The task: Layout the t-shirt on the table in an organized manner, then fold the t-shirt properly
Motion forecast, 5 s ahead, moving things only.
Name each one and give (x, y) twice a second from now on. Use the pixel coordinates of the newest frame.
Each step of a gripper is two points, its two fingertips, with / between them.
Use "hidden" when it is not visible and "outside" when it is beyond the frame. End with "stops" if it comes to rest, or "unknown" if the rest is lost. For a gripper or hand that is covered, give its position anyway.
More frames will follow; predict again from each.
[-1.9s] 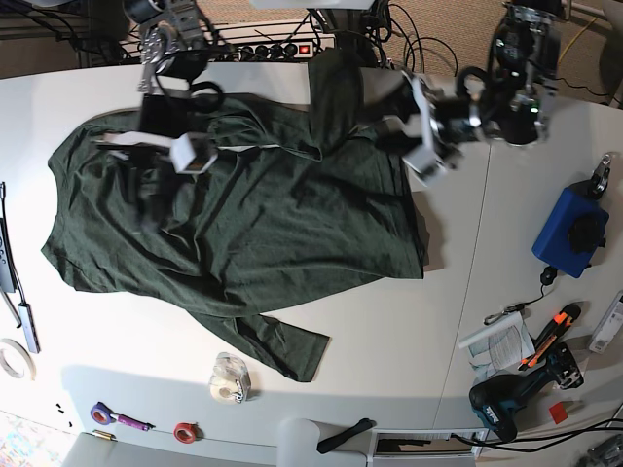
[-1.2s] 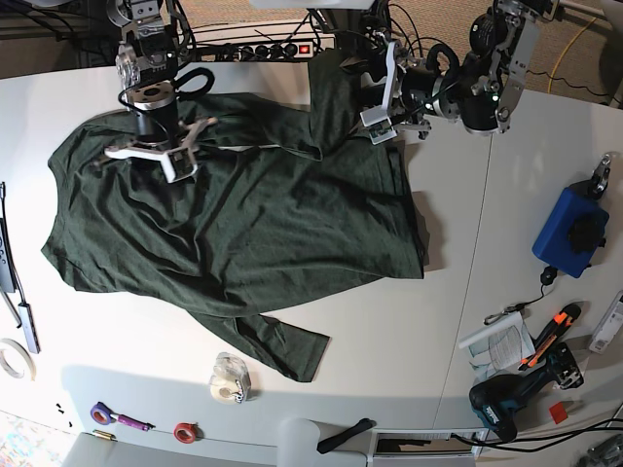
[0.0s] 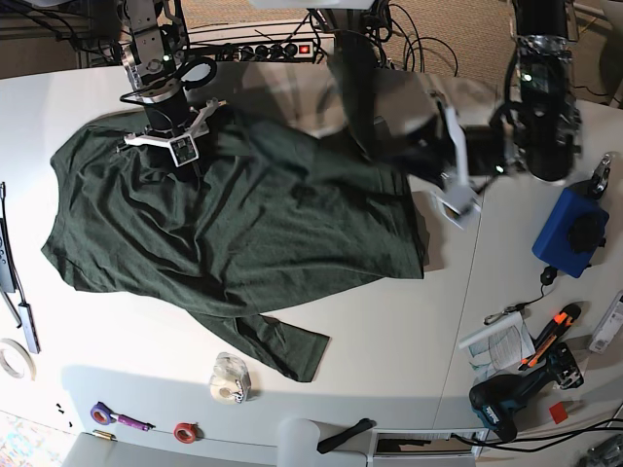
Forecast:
dark green long-sleeve t-shirt: (237, 218) (239, 217) (239, 216) (238, 216) (238, 216) (238, 216) (238, 217) (241, 217) (246, 215) stops
robot's left gripper: (351, 144)/(350, 143) (413, 180)/(411, 177) (442, 137)/(428, 122) (404, 130)/(404, 130) (378, 128)/(378, 127) (353, 107)/(352, 107) (398, 119)/(398, 119) (423, 123)/(422, 123) (481, 131)/(480, 131) (486, 120)/(486, 120) (470, 133)/(470, 132)
robot's right gripper: (180, 159)/(167, 165) (180, 159)/(167, 165) (170, 164)/(156, 169) (144, 218)/(127, 220) (60, 207)/(44, 206) (90, 146)/(77, 146) (85, 140)/(73, 139) (82, 145)/(70, 144) (82, 145)/(70, 144) (82, 145)/(70, 144) (58, 196)/(45, 195)

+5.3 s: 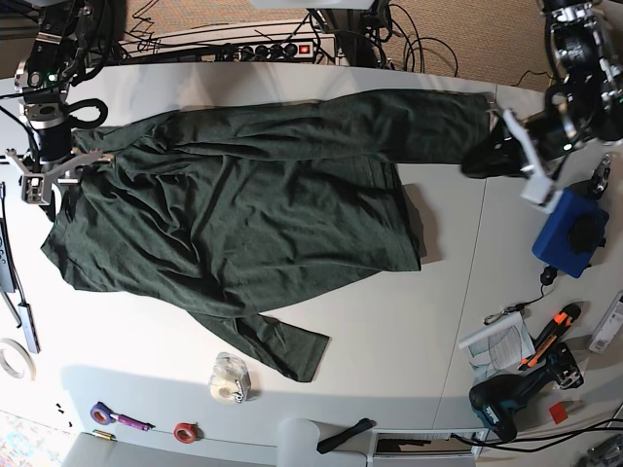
dark green long-sleeve t-shirt: (249, 214) (249, 214) (249, 214) (249, 214) (249, 214) (249, 214) (258, 214) (267, 214) (254, 212) stops
robot's left gripper: (461, 172)/(460, 171) (377, 168)/(367, 159) (357, 193)/(356, 192) (341, 191)/(340, 190) (343, 191)/(342, 191) (343, 192)/(342, 191) (364, 193)/(363, 192) (425, 217)/(424, 217) (429, 239)/(428, 238) (413, 240)/(395, 225) (420, 248)/(398, 231)
robot's right gripper: (57, 211)/(43, 210) (33, 229)/(19, 227) (6, 227)/outside (11, 263)/outside (50, 233)/(34, 232) (38, 188)/(25, 184) (16, 172)/(16, 172) (17, 173)/(16, 173) (16, 173)/(15, 172) (24, 182)/(14, 179) outside

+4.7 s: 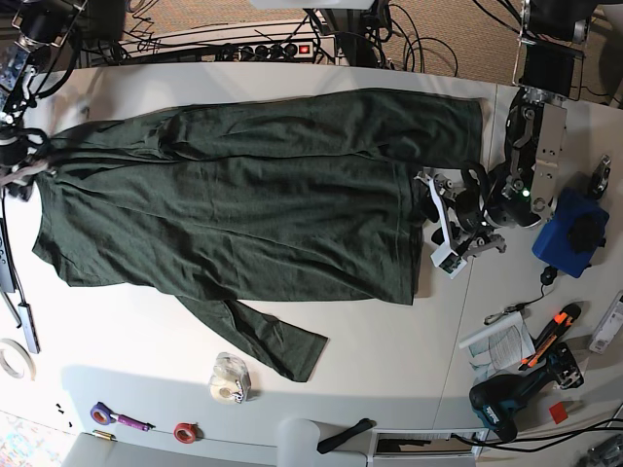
robot's left gripper: (422, 242)/(400, 226) (405, 241)/(386, 223) (386, 223)/(371, 203) (383, 196)/(368, 177) (383, 188)/(367, 169) (380, 188)/(364, 169) (378, 190)/(363, 171) (375, 190)/(360, 171) (375, 191)/(360, 171) (375, 191)/(360, 171) (385, 199)/(369, 180)
robot's right gripper: (19, 191)/(9, 188) (2, 225)/outside (39, 188)/(29, 188) (103, 122)/(97, 120) (115, 115)/(111, 112) (97, 123)/(96, 117) (99, 120)/(95, 114) (63, 123)/(58, 116) (67, 131)/(61, 124) (110, 142)/(102, 137) (96, 142)/(88, 136)

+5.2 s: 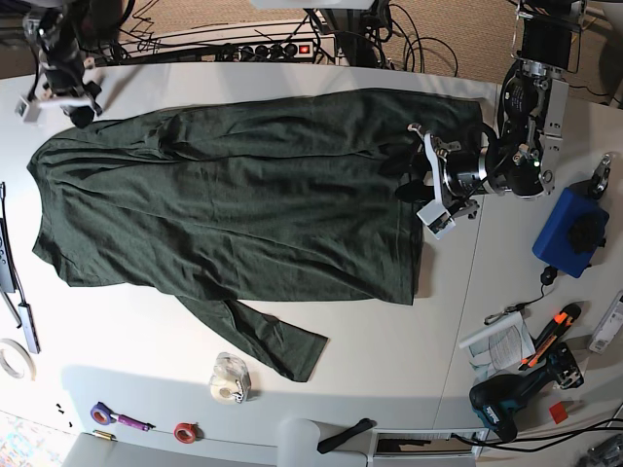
dark green long-sleeve t-shirt: (254, 212) (254, 212) (254, 212) (254, 212) (254, 212) (248, 210) (234, 198) (219, 190) (216, 208) (220, 218) (220, 217)
robot's left gripper: (385, 199)/(369, 180) (383, 199)/(368, 180) (383, 199)/(368, 180) (467, 213)/(445, 201) (470, 138)/(449, 128) (430, 126)/(429, 126) (418, 110)/(417, 109) (408, 121)/(407, 119) (383, 122)/(382, 119) (375, 191)/(373, 188) (300, 142)/(299, 140)
robot's right gripper: (82, 130)/(74, 123) (86, 117)/(81, 109) (85, 135)/(84, 133) (84, 134)/(84, 133) (86, 134)/(86, 133) (93, 123)/(93, 123) (55, 96)/(55, 96) (38, 92)/(37, 92) (30, 147)/(29, 146) (13, 216)/(12, 216) (54, 221)/(53, 221)

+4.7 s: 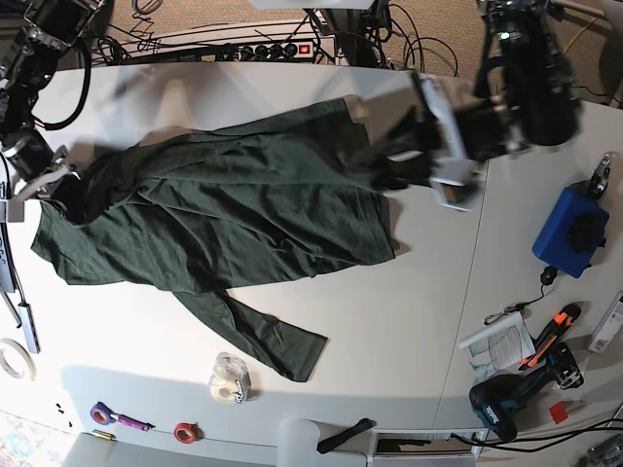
robot's left gripper: (356, 184)/(355, 181) (294, 125)/(293, 122) (328, 138)/(327, 136) (345, 154)/(343, 153) (370, 168)/(346, 148) (329, 137)/(312, 110) (313, 141)/(301, 113) (328, 134)/(317, 106) (329, 140)/(311, 106) (311, 129)/(298, 98) (336, 141)/(335, 138)
robot's right gripper: (62, 213)/(61, 213) (35, 219)/(34, 219) (30, 213)/(29, 213) (26, 198)/(19, 195) (31, 206)/(16, 199) outside (36, 166)/(31, 154) (28, 165)/(24, 151) (13, 182)/(12, 181) (19, 185)/(19, 184) (12, 185)/(11, 184)

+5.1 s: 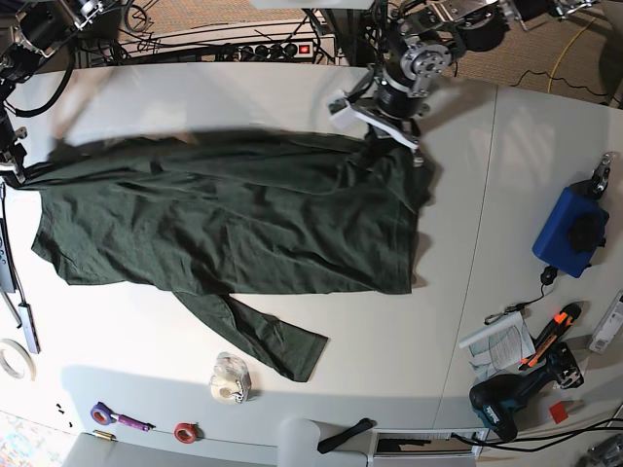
dark green long-sleeve t-shirt: (234, 228) (245, 230) (243, 218) (234, 229) (228, 236) (210, 253) (214, 273) (240, 324) (229, 394) (214, 338) (240, 313)
robot's left gripper: (355, 146)/(354, 143) (381, 145)/(380, 142) (369, 141)/(368, 138) (395, 193)/(393, 191) (409, 186)/(406, 183) (408, 261)/(405, 258) (397, 344)/(394, 342) (438, 450)/(435, 448) outside (441, 413)/(439, 411) (423, 287)/(421, 284)
robot's right gripper: (7, 185)/(6, 184) (24, 159)/(23, 158) (10, 175)/(9, 174) outside outside outside outside (38, 376)/(36, 376) outside (2, 372)/(1, 372) outside

